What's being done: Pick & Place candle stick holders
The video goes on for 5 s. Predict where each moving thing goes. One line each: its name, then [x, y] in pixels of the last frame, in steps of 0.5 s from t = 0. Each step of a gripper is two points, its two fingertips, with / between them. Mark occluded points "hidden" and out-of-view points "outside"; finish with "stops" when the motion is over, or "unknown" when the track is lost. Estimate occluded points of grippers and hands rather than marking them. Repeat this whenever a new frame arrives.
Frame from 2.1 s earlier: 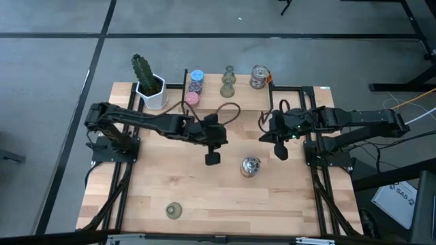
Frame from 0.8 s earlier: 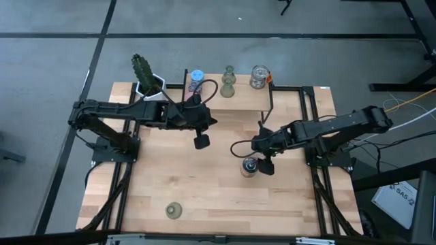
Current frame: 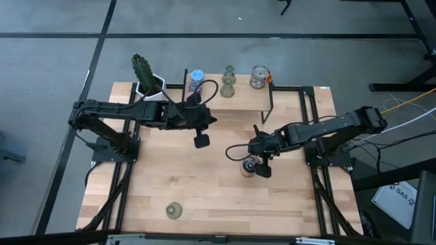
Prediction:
robot's left gripper: [217, 120]/[217, 120] [217, 119]/[217, 119] [217, 118]/[217, 118] [217, 118]/[217, 118] [217, 118]/[217, 118] [217, 119]/[217, 119] [217, 119]/[217, 119] [217, 119]/[217, 119] [217, 119]/[217, 119] [217, 119]/[217, 119] [212, 111]/[212, 111]

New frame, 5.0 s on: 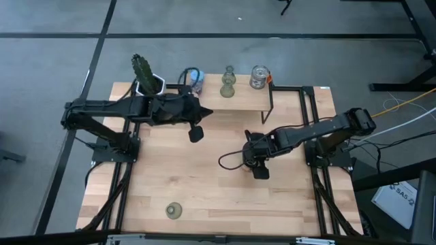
silver and orange drink can: [250, 161] [248, 149] [247, 131] [250, 112] [256, 99] [260, 95] stops
robot's left gripper: [213, 112]/[213, 112] [205, 103]/[205, 103] stops
robot's right gripper: [251, 170]/[250, 153] [248, 156]/[250, 141] [245, 136]/[251, 122] [247, 116]/[256, 103] [252, 102]/[264, 92] [256, 95]/[268, 86] stops

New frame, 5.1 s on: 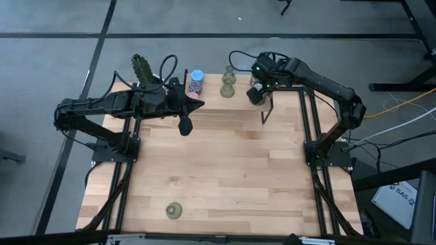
robot's left gripper: [204, 103]/[204, 103] [204, 103]/[204, 103] [204, 103]/[204, 103] [204, 103]/[204, 103] [205, 107]/[205, 107] [204, 107]/[204, 107] [205, 111]/[205, 112] [205, 111]/[205, 112] [205, 111]/[205, 112] [205, 112]/[205, 112] [204, 122]/[204, 122]
robot's right gripper: [253, 95]/[267, 84] [255, 93]/[268, 83] [253, 87]/[267, 77] [254, 106]/[265, 92] [251, 118]/[258, 104] [252, 117]/[254, 112] [256, 123]/[257, 120] [269, 112]/[270, 112] [270, 120]/[270, 120] [266, 131]/[266, 130] [263, 134]/[263, 134]

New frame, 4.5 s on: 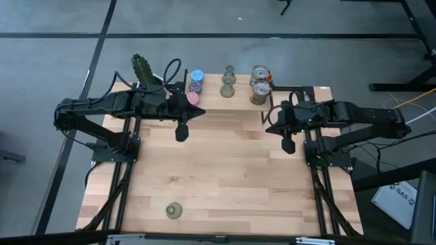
robot's left gripper: [205, 112]/[205, 112] [204, 122]/[204, 122] [203, 127]/[203, 128] [203, 147]/[203, 148] [192, 182]/[192, 183] [177, 208]/[177, 208] [180, 218]/[179, 219] [182, 215]/[175, 223] [180, 211]/[169, 223] [177, 210]/[167, 222] [175, 207]/[166, 219]

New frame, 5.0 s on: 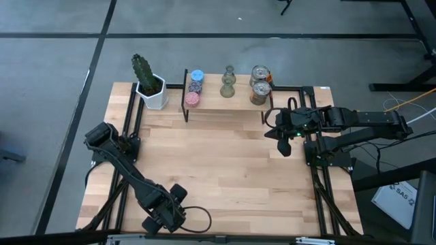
green glass candlestick holder: hidden hidden hidden hidden hidden hidden hidden hidden [189, 191] [196, 174] [205, 150]
robot's left gripper: [175, 207]/[166, 219] [175, 206]/[166, 218] [173, 205]/[164, 216] [173, 204]/[164, 215] [173, 204]/[164, 215] [172, 205]/[165, 214] [171, 206]/[165, 213] [174, 204]/[168, 211] [183, 189]/[179, 198] [193, 168]/[191, 176] [200, 145]/[199, 154]

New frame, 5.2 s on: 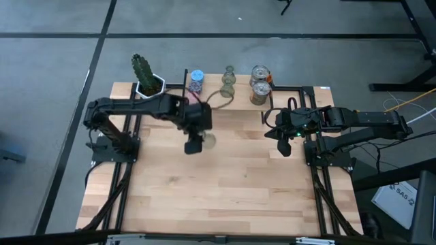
green glass candlestick holder: [208, 140] [213, 118] [214, 103] [213, 99] [213, 99] [212, 100] [208, 101] stops
robot's left gripper: [203, 134]/[203, 142] [207, 112]/[209, 119] [210, 96]/[213, 104] [210, 94]/[213, 101] [210, 94]/[213, 101] [210, 94]/[213, 101] [210, 92]/[214, 100] [210, 91]/[213, 99] [214, 85]/[219, 95] [207, 87]/[210, 97] [200, 99]/[202, 104]

